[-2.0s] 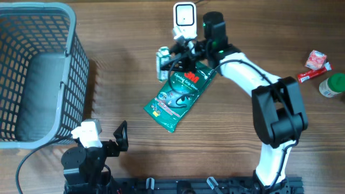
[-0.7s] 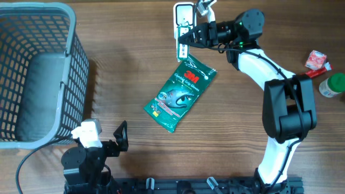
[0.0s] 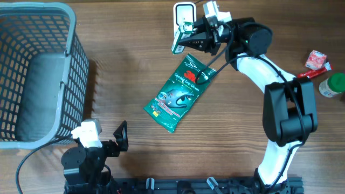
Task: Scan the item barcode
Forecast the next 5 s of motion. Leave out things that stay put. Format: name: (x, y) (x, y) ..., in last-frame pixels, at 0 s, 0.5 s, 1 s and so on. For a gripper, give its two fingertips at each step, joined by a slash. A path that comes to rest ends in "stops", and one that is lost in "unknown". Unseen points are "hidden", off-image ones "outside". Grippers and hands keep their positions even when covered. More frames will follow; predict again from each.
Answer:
small green and white box: (182, 38) (173, 29) (175, 33) (190, 30) (194, 25) (221, 29) (292, 46) (304, 50) stops
green 3M glove packet: (181, 93) (181, 93) (181, 93) (181, 93) (181, 93) (181, 93) (181, 93) (181, 93) (180, 93) (187, 69) (171, 58)
robot's right gripper: (178, 41)/(177, 36) (162, 31)/(162, 25) (173, 32)/(172, 26) (199, 23)/(199, 27) (193, 6)/(192, 10) (201, 22)/(201, 26) (312, 38)/(315, 41) (235, 44)/(253, 64) (170, 86)/(190, 97) (187, 73)/(188, 73) (161, 63)/(160, 62)

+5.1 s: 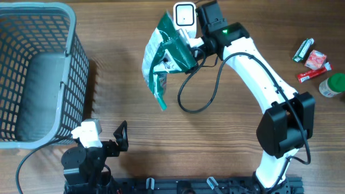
green 3M glove packet: (166, 57) (188, 52) (189, 48) (201, 48) (181, 51) (185, 63) (210, 77) (222, 95) (222, 95) (222, 95) (192, 87)
robot's right gripper: (156, 66)/(156, 66) (182, 51)/(183, 51) (185, 45)/(185, 45) (194, 54)/(194, 53) (159, 64)/(159, 63) (171, 51)/(171, 51) (202, 91)/(203, 93) (198, 61)/(218, 77) (219, 88)/(246, 72) (213, 108)/(228, 89) (211, 108)/(212, 107)

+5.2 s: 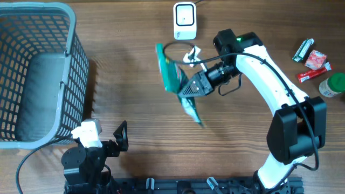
small green and white box: (303, 50) (303, 50) (303, 50) (303, 50) (303, 50) (303, 50) (305, 50) (312, 50) hidden hidden hidden
green 3M glove packet: (180, 84) (157, 79) (194, 32) (196, 33) (198, 35) (214, 39) (279, 61) (312, 86) stops
robot's right gripper: (180, 95)/(181, 95) (155, 87)/(155, 86) (199, 36)/(200, 36) (203, 25)/(204, 25) (197, 29)/(202, 30) (199, 41)/(200, 41) (283, 68)/(284, 69) (291, 73)/(311, 89) (265, 45)/(298, 54) (278, 52)/(313, 59) (269, 94)/(299, 95)

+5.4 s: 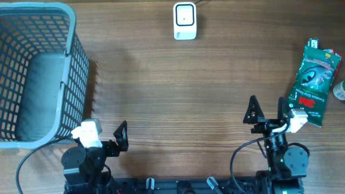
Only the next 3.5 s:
robot's left gripper: (98, 124)/(124, 123) (98, 124)/(124, 123) (98, 124)/(124, 123) (98, 124)/(124, 123) (94, 104)/(122, 106) (97, 102)/(125, 105) stops
robot's right gripper: (253, 96)/(279, 98) (250, 98)/(279, 99) (247, 99)/(276, 97) stops

